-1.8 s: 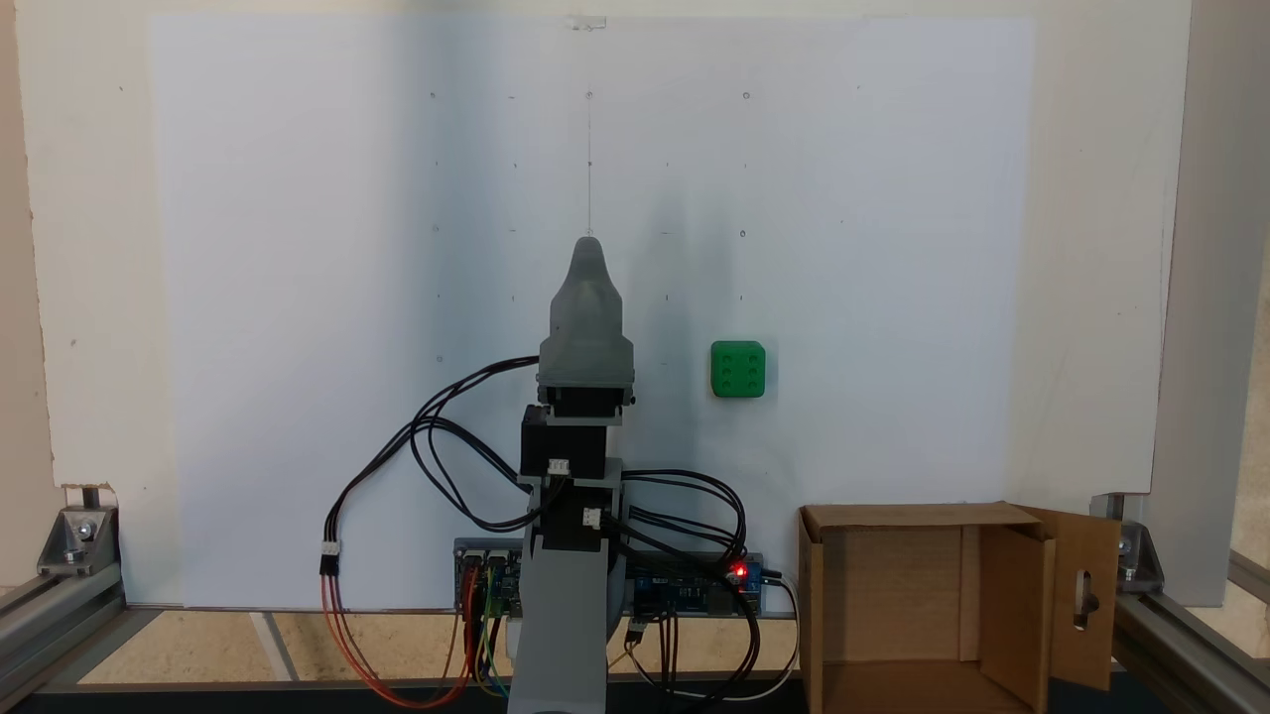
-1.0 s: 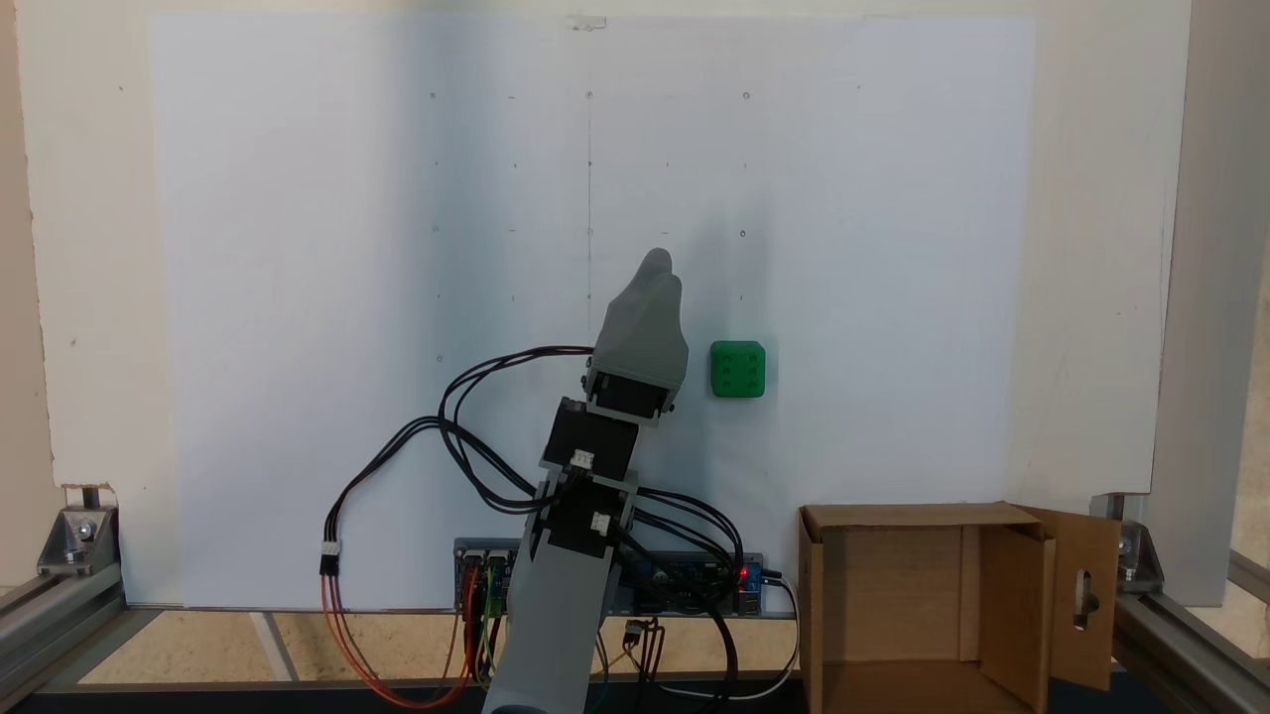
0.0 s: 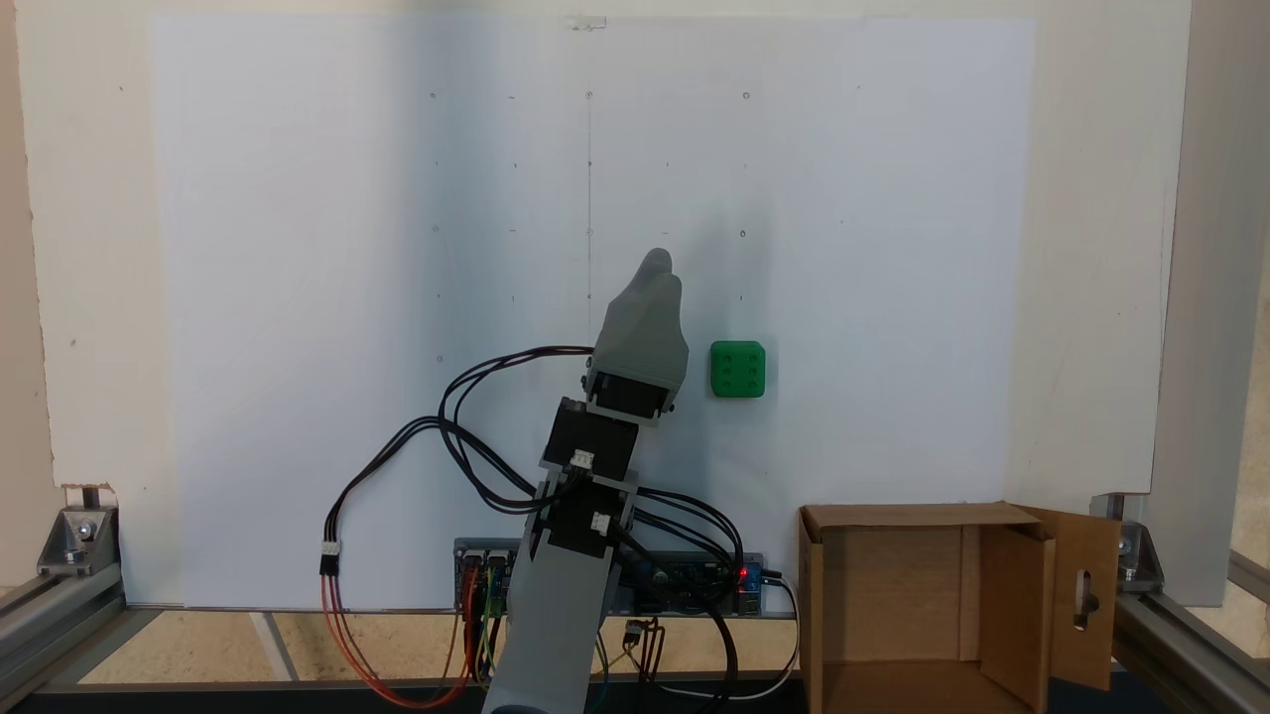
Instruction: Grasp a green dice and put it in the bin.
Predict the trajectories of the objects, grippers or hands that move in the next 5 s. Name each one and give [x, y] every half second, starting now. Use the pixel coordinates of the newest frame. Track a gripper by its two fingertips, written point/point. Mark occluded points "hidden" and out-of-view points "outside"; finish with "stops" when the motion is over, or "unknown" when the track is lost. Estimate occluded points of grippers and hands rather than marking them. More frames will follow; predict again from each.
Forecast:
grey robot gripper: [671, 276]/[659, 252] [655, 272]/[645, 248] [623, 230]/[621, 234] [644, 236]/[641, 245] [675, 266]/[670, 280] [726, 369]/[718, 390] [706, 358]/[704, 408] [696, 347]/[699, 425] [717, 334]/[715, 420] [736, 324]/[728, 413] [738, 326]/[730, 413]

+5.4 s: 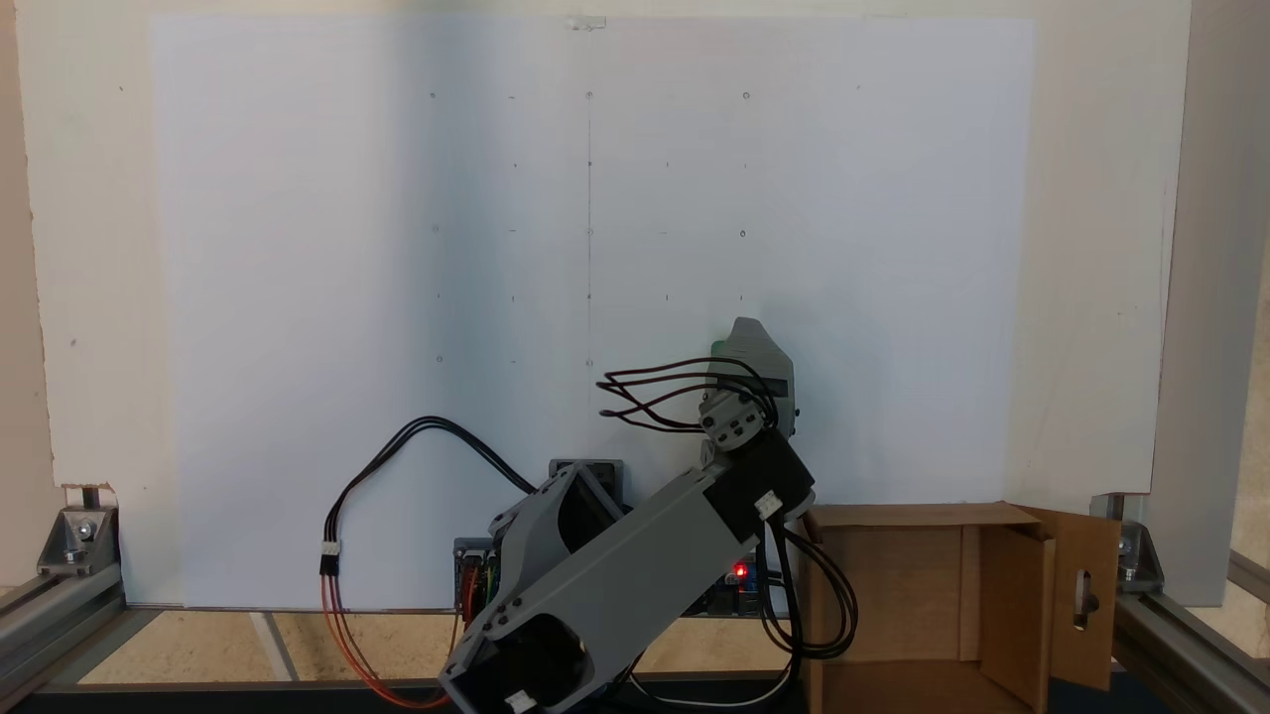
green dice: [738, 369] [738, 369] [738, 369] [738, 369] [752, 385] [823, 466] [893, 547] [942, 576] [934, 604] [933, 615] [933, 615]
grey robot gripper: [746, 319]/[738, 407] [752, 311]/[740, 401] [751, 309]/[740, 398] [747, 316]/[740, 396] [760, 362]/[751, 409] [841, 458]/[808, 482] [922, 554]/[864, 555] [974, 586]/[911, 577] [1017, 626]/[942, 611] [1180, 583]/[1098, 574] [935, 220]/[920, 238]

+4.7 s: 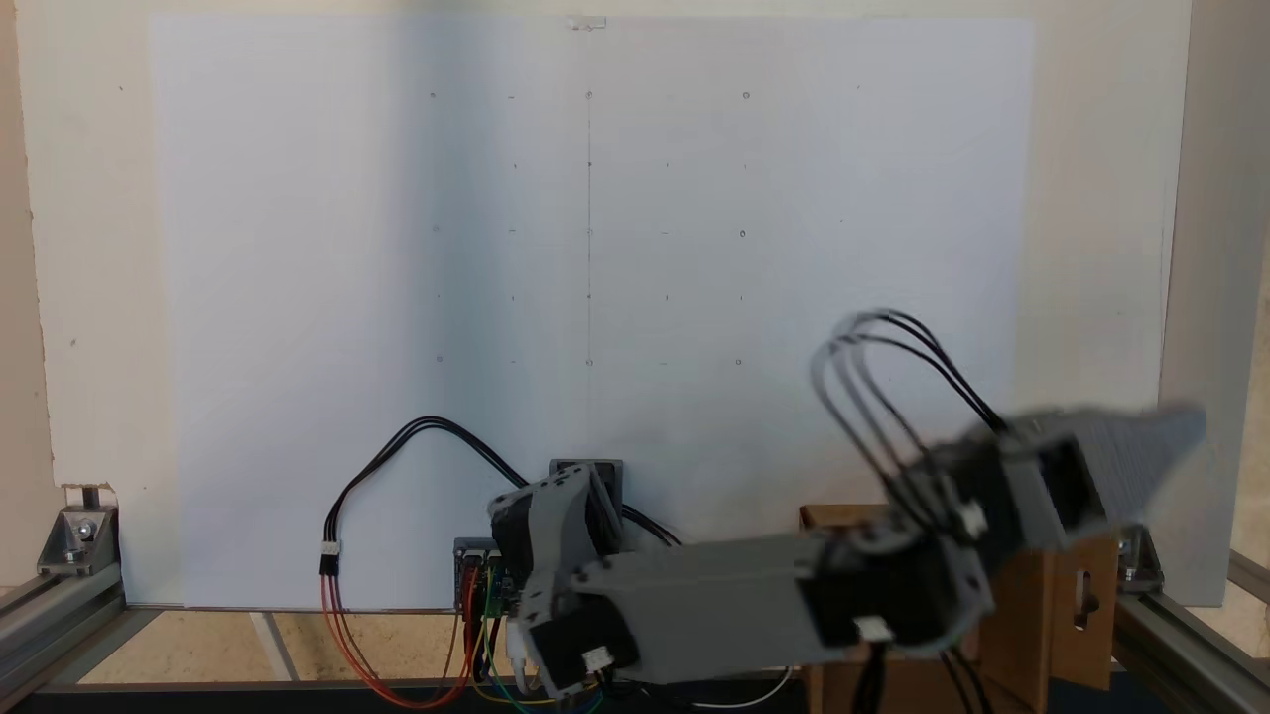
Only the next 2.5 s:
grey robot gripper: [1198, 416]/[1171, 428] [760, 89]/[752, 111] [633, 165]/[631, 175] [612, 196]/[611, 201] [595, 242]/[610, 224] [587, 290]/[607, 242]

